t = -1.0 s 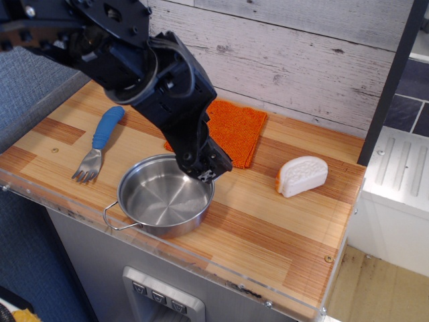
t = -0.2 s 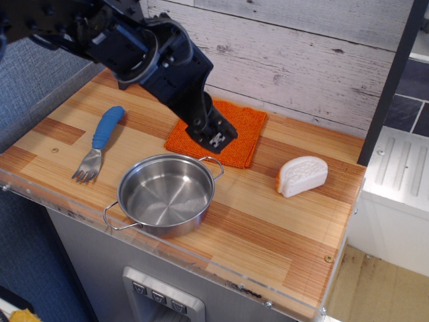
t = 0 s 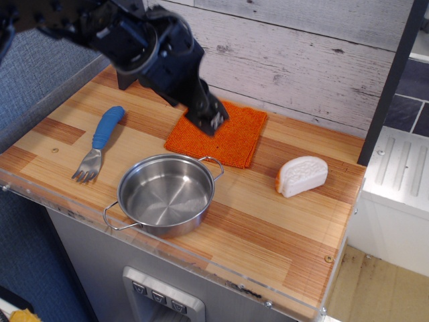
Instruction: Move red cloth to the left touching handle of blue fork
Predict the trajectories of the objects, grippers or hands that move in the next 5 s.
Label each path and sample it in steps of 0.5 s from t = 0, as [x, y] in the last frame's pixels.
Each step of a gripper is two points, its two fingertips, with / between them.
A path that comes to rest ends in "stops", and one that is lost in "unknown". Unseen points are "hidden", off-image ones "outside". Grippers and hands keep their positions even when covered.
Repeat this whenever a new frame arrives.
orange-red cloth: [219, 131] [219, 131] [219, 131] [219, 131] [219, 131] [213, 129] [204, 125] [171, 114] [168, 112] stops
black robot gripper: [174, 105]/[210, 135] [174, 90]/[217, 113] [194, 103]/[237, 121] [202, 115]/[241, 133] [195, 124]/[232, 142] [182, 131]/[218, 149] [171, 131]/[206, 149] [134, 110]/[169, 127] [115, 101]/[149, 116] [108, 96]/[144, 110] [103, 70]/[143, 85]

